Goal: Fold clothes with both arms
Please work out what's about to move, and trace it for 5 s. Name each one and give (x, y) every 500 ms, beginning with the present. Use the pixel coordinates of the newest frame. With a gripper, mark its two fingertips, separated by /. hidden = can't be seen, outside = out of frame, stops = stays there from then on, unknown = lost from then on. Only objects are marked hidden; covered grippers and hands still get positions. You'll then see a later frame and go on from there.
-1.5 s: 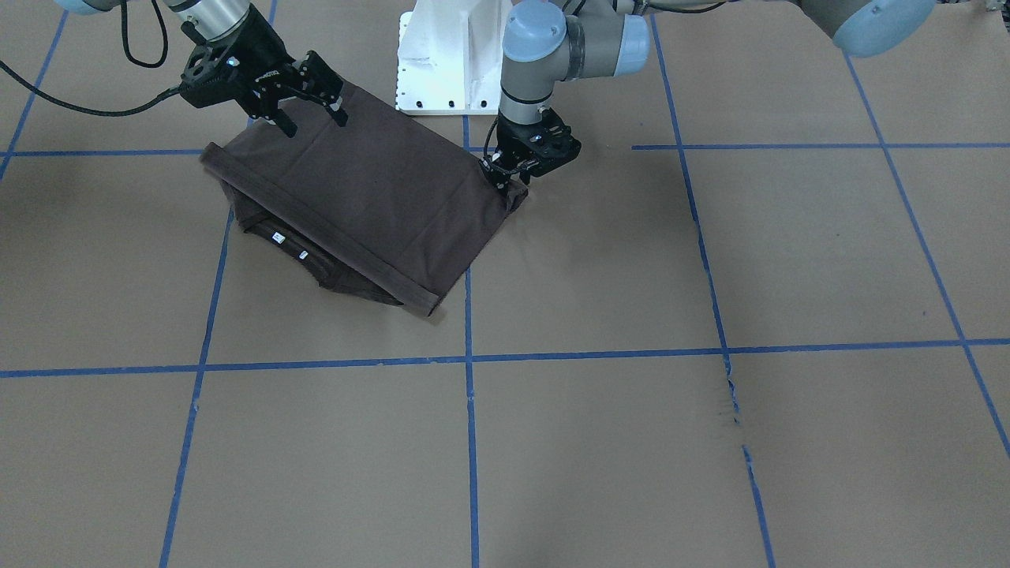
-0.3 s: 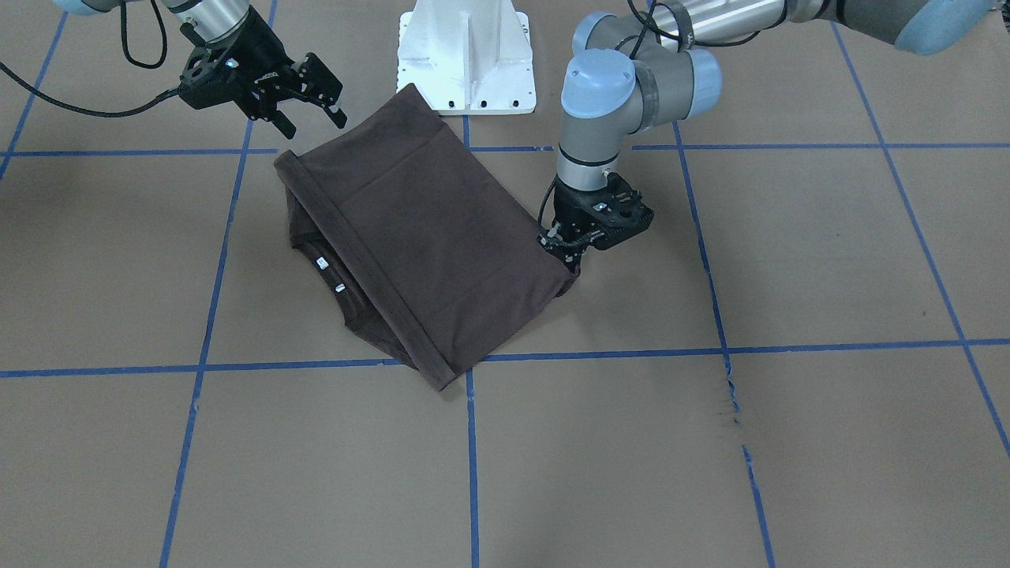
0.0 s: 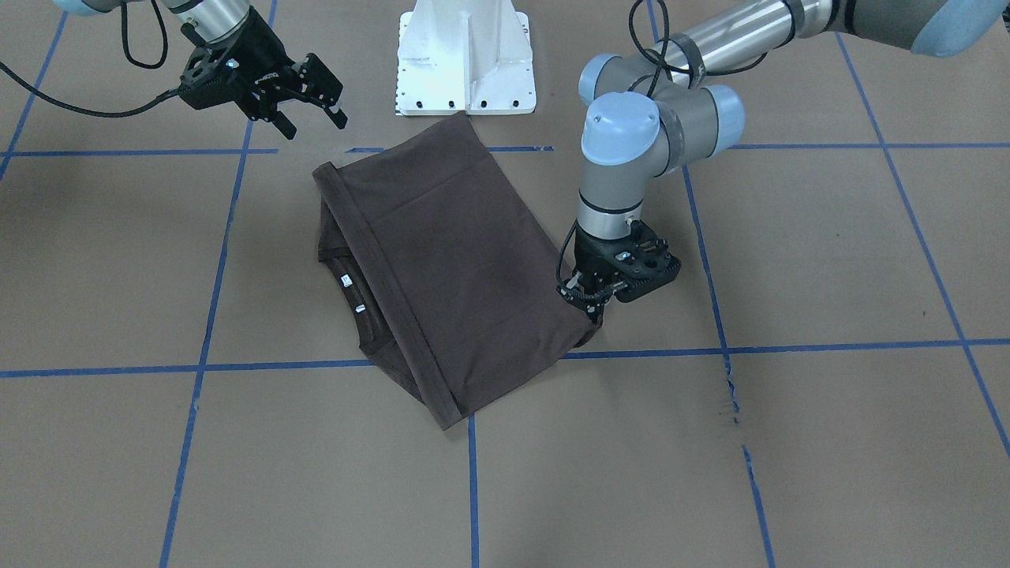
dark brown T-shirt: (450, 273) (458, 296) (467, 319) stops
robot's left gripper: (593, 317)/(592, 318) (575, 409)/(575, 409) (581, 445)/(576, 446) (624, 457)/(576, 464) (649, 411)/(590, 416) (653, 347)/(590, 352) (655, 329)/(592, 334) stops
robot's right gripper: (343, 127)/(296, 137) (344, 127)/(297, 137) (353, 134)/(306, 143) (358, 154)/(310, 162) (391, 194)/(337, 200) (413, 192)/(360, 199) (420, 189)/(369, 195) (418, 188)/(368, 193) (411, 186)/(361, 190) (403, 188)/(353, 190) (388, 196)/(337, 196)

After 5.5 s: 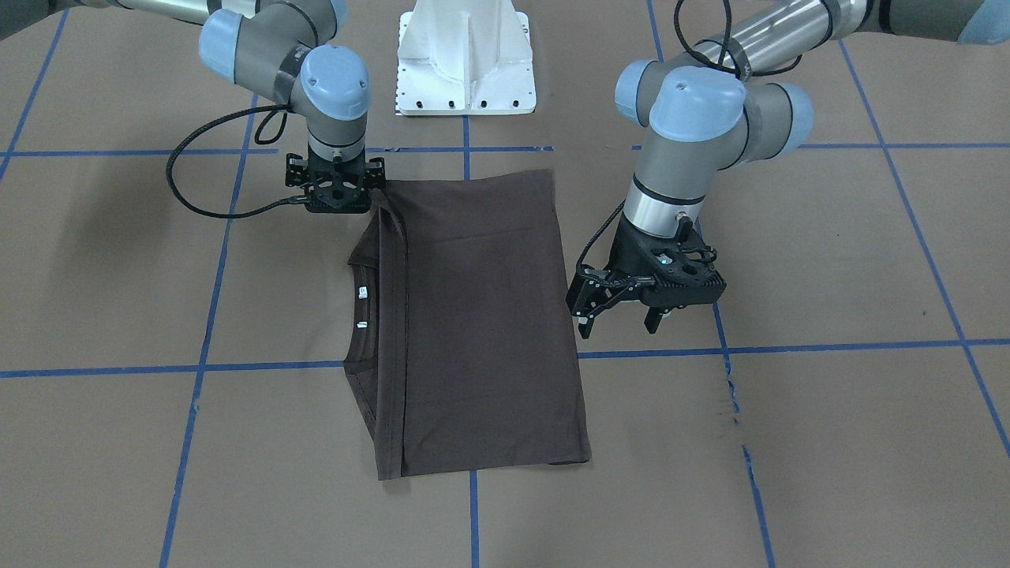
robot's left gripper: (646, 332)/(586, 335) (647, 331)/(586, 335) (648, 332)/(587, 336) (648, 332)/(587, 336) (648, 332)/(587, 336) (647, 332)/(586, 335) (645, 331)/(584, 334) (642, 329)/(581, 332) (617, 266)/(568, 274) (562, 189)/(524, 203) (549, 170)/(516, 187)
robot's right gripper: (364, 194)/(311, 193) (384, 190)/(330, 194) (424, 211)/(371, 217) (416, 212)/(364, 216) (405, 211)/(354, 213) (391, 215)/(339, 216) (353, 220)/(300, 219) (341, 226)/(284, 226) (376, 206)/(315, 213) (385, 194)/(324, 202) (386, 194)/(325, 202)

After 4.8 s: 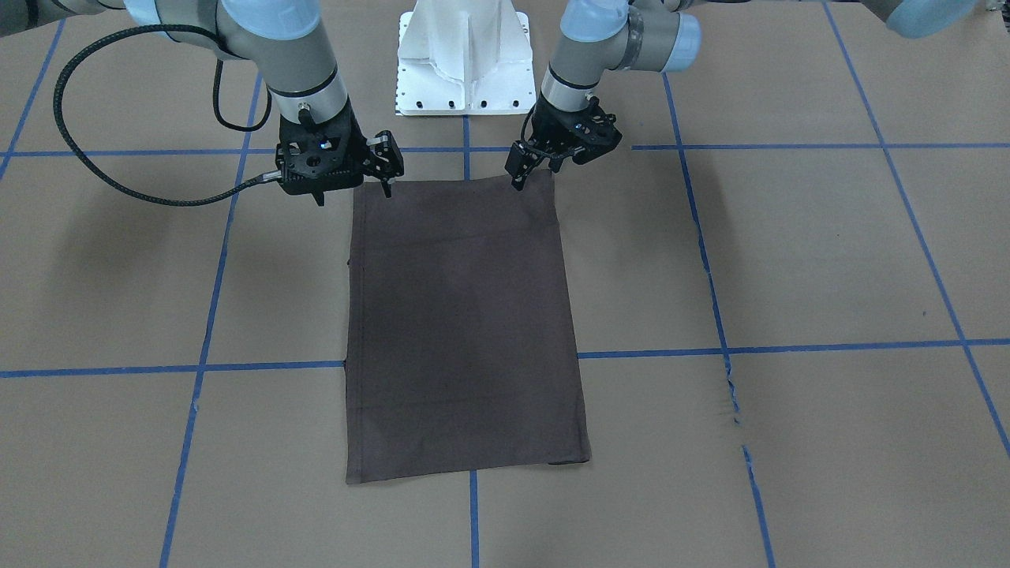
robot's left gripper: (551, 174)/(517, 189) (552, 171)/(519, 188) (556, 174)/(525, 191) (553, 179)/(529, 193) (538, 184)/(537, 184) stops
robot's right gripper: (386, 193)/(325, 202) (385, 194)/(324, 202) (385, 194)/(324, 203) (385, 195)/(323, 203) (383, 195)/(321, 203) (398, 190)/(342, 186) (412, 194)/(368, 179) (407, 201)/(364, 183) (403, 201)/(361, 182) stops

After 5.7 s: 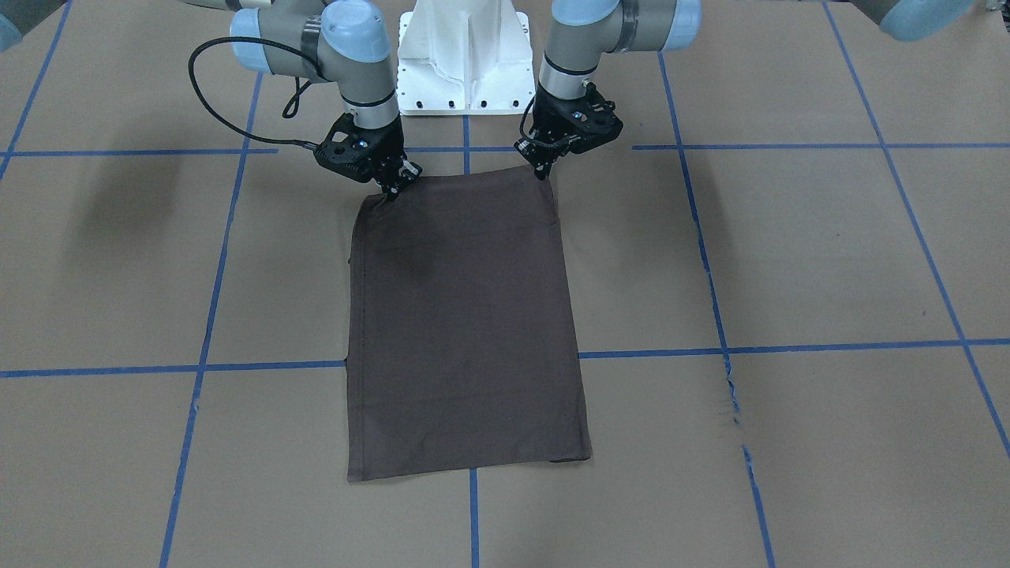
dark brown T-shirt: (466, 325) (466, 307) (469, 289) (474, 274) (478, 283) (481, 320) (480, 328) stops
robot's left gripper: (540, 179)/(540, 179) (540, 176)/(539, 176) (532, 131)/(532, 132) (530, 108)/(529, 108) (537, 161)/(536, 161) (577, 314)/(575, 314) (634, 374)/(598, 384) (682, 372)/(627, 382) (902, 342)/(830, 344) outside outside
robot's right gripper: (392, 198)/(390, 197) (398, 193)/(396, 192) (409, 149)/(407, 149) (409, 152)/(407, 152) (403, 212)/(401, 211) (407, 334)/(404, 333) (409, 403)/(367, 390) (363, 417)/(304, 402) (143, 392)/(68, 392) outside outside

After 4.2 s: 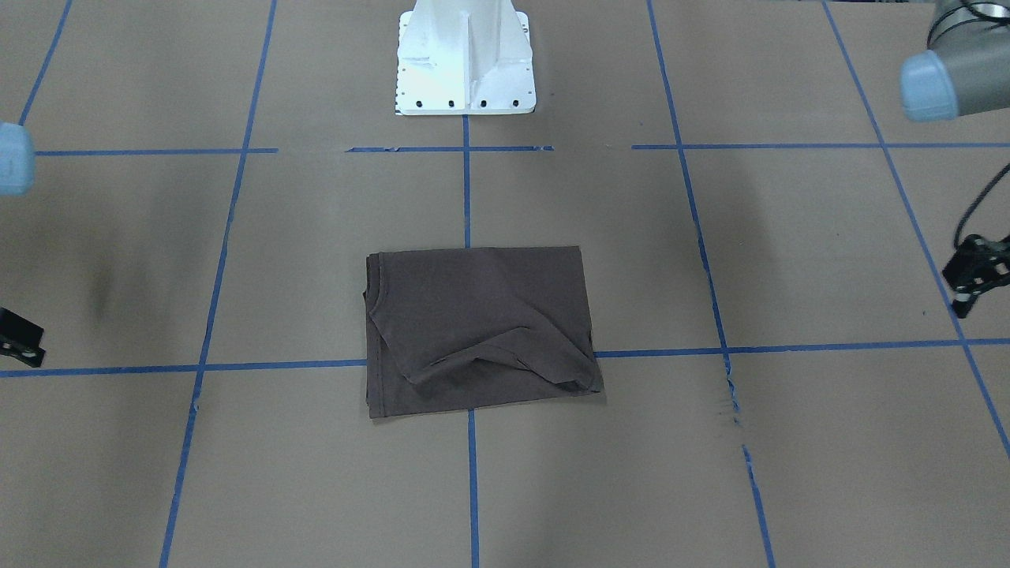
robot's left gripper: outside/(958, 315) outside outside outside outside outside outside outside outside outside outside
robot's right gripper: (40, 360)/outside outside outside outside outside outside outside outside outside stops

